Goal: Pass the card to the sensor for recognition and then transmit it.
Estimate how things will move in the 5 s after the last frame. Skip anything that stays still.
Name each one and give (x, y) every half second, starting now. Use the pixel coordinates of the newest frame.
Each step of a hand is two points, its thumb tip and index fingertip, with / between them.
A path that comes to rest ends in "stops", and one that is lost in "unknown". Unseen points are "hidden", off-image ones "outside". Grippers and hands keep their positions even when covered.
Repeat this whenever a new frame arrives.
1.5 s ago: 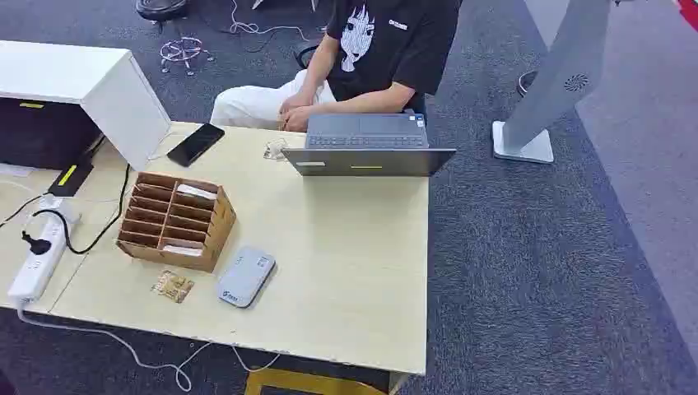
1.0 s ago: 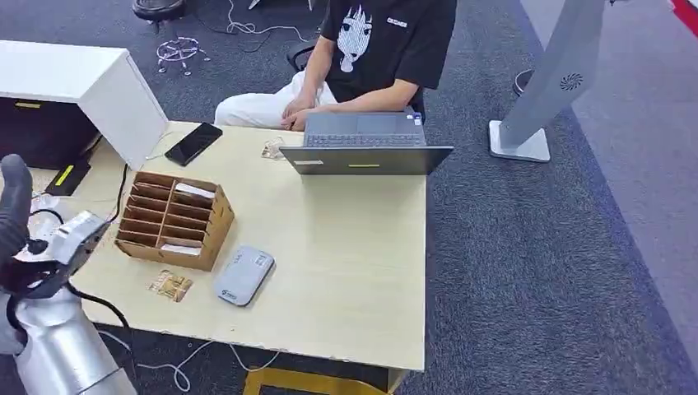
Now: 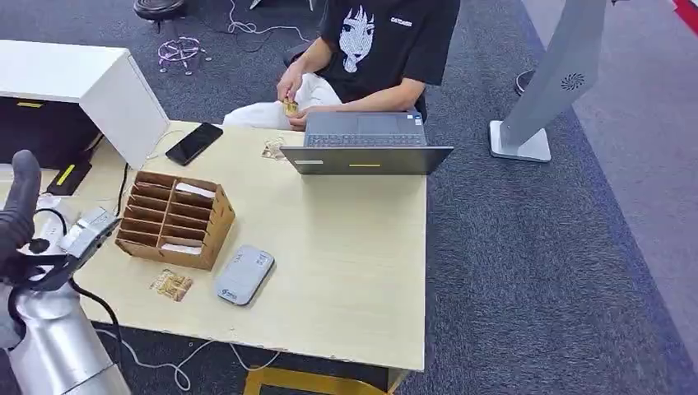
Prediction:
gold patterned card: (290, 107) (237, 104) (183, 101) (173, 109) (196, 74) (220, 46) (230, 50) (212, 80) (194, 78) (172, 88) (170, 129)
grey robot hand: (25, 155)/(0, 115) (74, 151)/(38, 100) (122, 148)/(75, 85) (151, 138)/(108, 70) (151, 136)/(93, 74) (137, 138)/(60, 78) (127, 140)/(46, 78) (132, 147)/(69, 85) (118, 161)/(57, 99) (113, 169)/(51, 109) (155, 160)/(110, 100)
human hand on the left: (291, 99)/(284, 101) (238, 94)/(229, 96) (185, 88)/(175, 90) (174, 96)/(164, 98) (191, 65)/(181, 70) (210, 39)/(200, 47) (219, 42)/(206, 49) (211, 70)/(197, 74) (191, 67)/(179, 72) (168, 76)/(160, 81) (164, 117)/(154, 120)

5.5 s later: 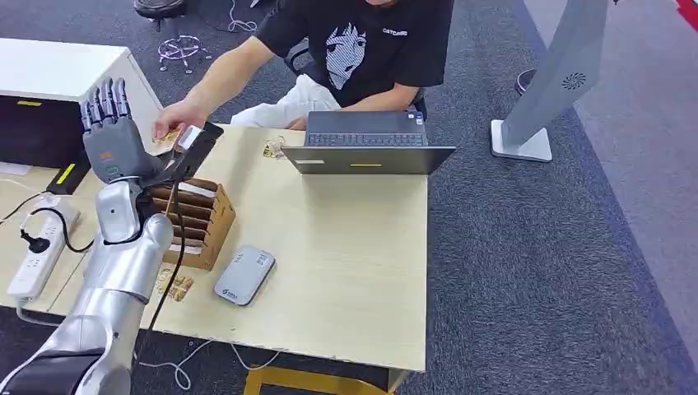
gold patterned card: (167, 142) (158, 133) (156, 130) (183, 148) (210, 166) (223, 193) (228, 226) (232, 259) (233, 269) (232, 274) (231, 278)
grey robot hand: (166, 159)/(120, 81) (157, 145)/(132, 104) (155, 137)/(148, 126) (182, 154)/(176, 143) (209, 172)/(205, 160) (224, 198)/(222, 186) (231, 230)/(230, 219) (238, 262)/(238, 251) (240, 272)/(239, 262) (239, 277)/(239, 267) (239, 282)/(238, 272)
human hand on the left: (160, 134)/(154, 136) (156, 126)/(150, 130) (163, 119)/(156, 124) (214, 119)/(207, 123) (264, 120)/(257, 123) (287, 122)/(280, 124) (292, 124)/(284, 127) (297, 127)/(289, 129) stops
human hand on the right: (288, 125)/(287, 132) (288, 125)/(287, 132) (288, 125)/(286, 132) (286, 124)/(285, 132) (285, 124)/(283, 131) (290, 123)/(287, 131) (300, 122)/(295, 131) (309, 121)/(303, 131) stops

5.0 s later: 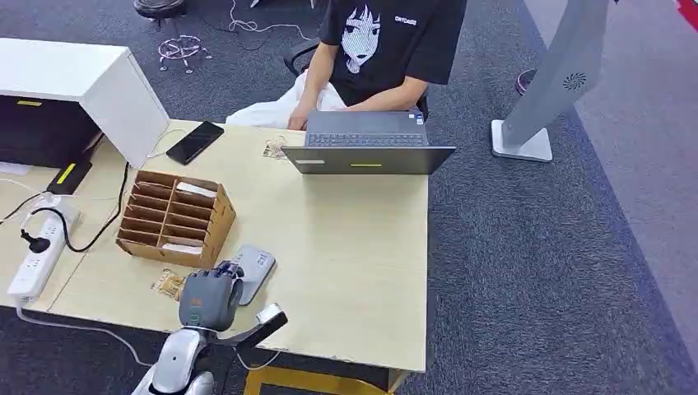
gold patterned card: (231, 278) (235, 280) (220, 263) (177, 219) (132, 200) (93, 138) (71, 111) (65, 120) (75, 128) (77, 129) (97, 122)
grey robot hand: (239, 282)/(238, 272) (241, 283)/(240, 272) (225, 267)/(224, 255) (182, 225)/(179, 210) (141, 203)/(133, 188) (99, 146)/(92, 131) (76, 119)/(67, 106) (65, 128)/(57, 116) (77, 138)/(68, 125) (80, 139)/(69, 126) (80, 133)/(57, 112)
human hand on the left: (297, 128)/(289, 130) (298, 128)/(290, 130) (295, 119)/(287, 123) (282, 98)/(275, 105) (242, 110)/(230, 113) (203, 109)/(188, 108) (141, 111)/(106, 95) (90, 117)/(77, 106) (90, 125)/(82, 118) (89, 126)/(83, 119) (109, 118)/(103, 112)
human hand on the right: (311, 121)/(304, 131) (311, 121)/(304, 131) (309, 121)/(303, 131) (304, 122)/(300, 130) (300, 123)/(296, 130) (296, 122)/(293, 130) (292, 123)/(290, 130) (291, 125)/(289, 131) (292, 125)/(290, 132) (296, 126)/(294, 133) (299, 126)/(296, 133)

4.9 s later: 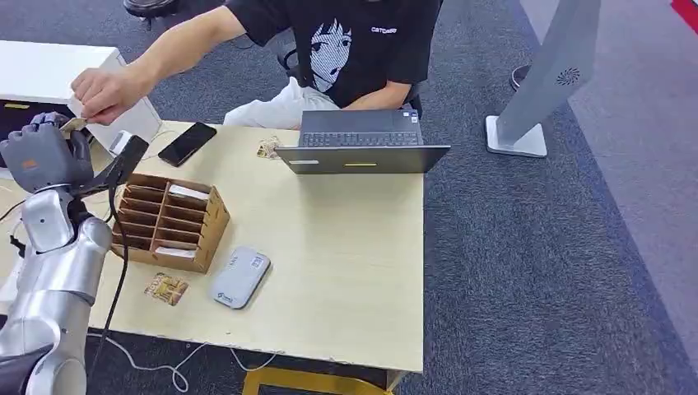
gold patterned card: (74, 124) (188, 112) (256, 122) (272, 145) stops
grey robot hand: (77, 133)/(64, 120) (90, 135)/(30, 80) (100, 131)/(30, 64) (114, 129)/(39, 61) (140, 145)/(63, 80) (174, 207)/(122, 140) (149, 228)/(125, 157) (121, 225)/(113, 153) (109, 200)/(99, 129) (122, 200)/(111, 132) (128, 202)/(116, 133)
human hand on the left: (88, 121)/(82, 115) (194, 104)/(187, 102) (251, 111)/(243, 113) (260, 131)/(251, 134) (258, 135)/(250, 137) (257, 136)/(249, 137) (289, 112)/(280, 114) (325, 90)/(316, 98) (333, 89)/(324, 104) (310, 99)/(301, 115) (330, 90)/(327, 100)
human hand on the right: (299, 127)/(297, 133) (298, 126)/(295, 132) (293, 123)/(288, 130) (290, 122)/(286, 130) (320, 112)/(313, 122) (368, 107)/(369, 118) (429, 84)/(433, 95) (461, 62)/(467, 72) (444, 63)/(449, 71) (420, 77)/(427, 89) (402, 84)/(408, 98)

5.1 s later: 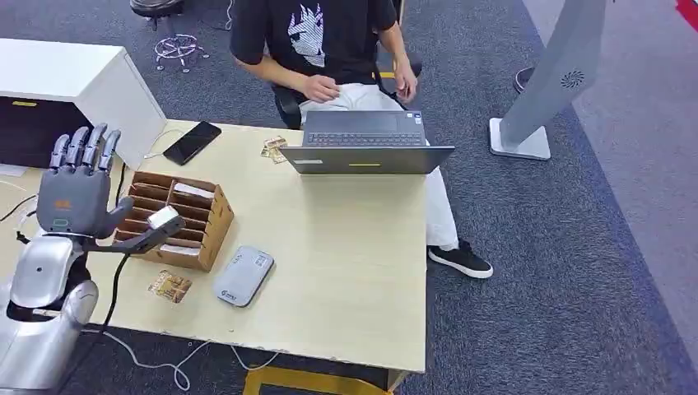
grey robot hand: (129, 202)/(117, 133) (133, 208)/(122, 142) (137, 213)/(126, 147) (143, 212)/(131, 148) (147, 212)/(135, 149) (153, 209)/(137, 146) (159, 207)/(143, 145) (165, 206)/(149, 144) (172, 208)/(156, 147) (175, 209)/(159, 149) (177, 206)/(162, 145)
human hand on the left: (336, 87)/(335, 96) (365, 90)/(363, 100) (369, 91)/(366, 100) (368, 84)/(366, 94) (370, 78)/(369, 88) (371, 80)/(369, 90) (369, 82)/(367, 91) (366, 84)/(364, 93) stops
human hand on the right: (399, 85)/(405, 99) (375, 86)/(377, 99) (369, 85)/(371, 97) (366, 75)/(369, 90) (364, 69)/(370, 86) (369, 72)/(374, 89) (369, 74)/(373, 91) stops

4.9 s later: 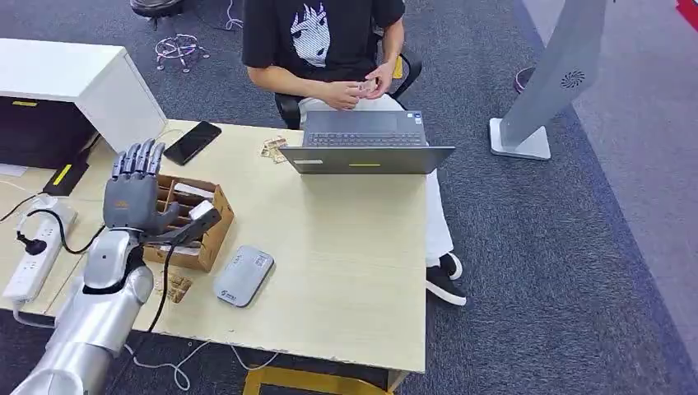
grey robot hand: (176, 206)/(160, 145) (182, 205)/(168, 143) (187, 203)/(175, 142) (191, 202)/(179, 140) (194, 201)/(180, 140) (196, 200)/(182, 139) (199, 198)/(183, 137) (200, 193)/(188, 143) (201, 187)/(197, 155) (201, 186)/(199, 168) (201, 187)/(200, 171)
human hand on the left: (362, 86)/(364, 94) (363, 86)/(364, 94) (364, 86)/(364, 95) (330, 104)/(327, 110) (273, 133)/(266, 134) (216, 163)/(205, 158) (192, 175)/(179, 168) (192, 173)/(178, 167) (193, 171)/(177, 165) stops
human hand on the right: (366, 77)/(370, 93) (367, 78)/(369, 94) (367, 79)/(369, 95) (369, 82)/(370, 97) (372, 85)/(372, 98) (375, 88)/(373, 100) stops

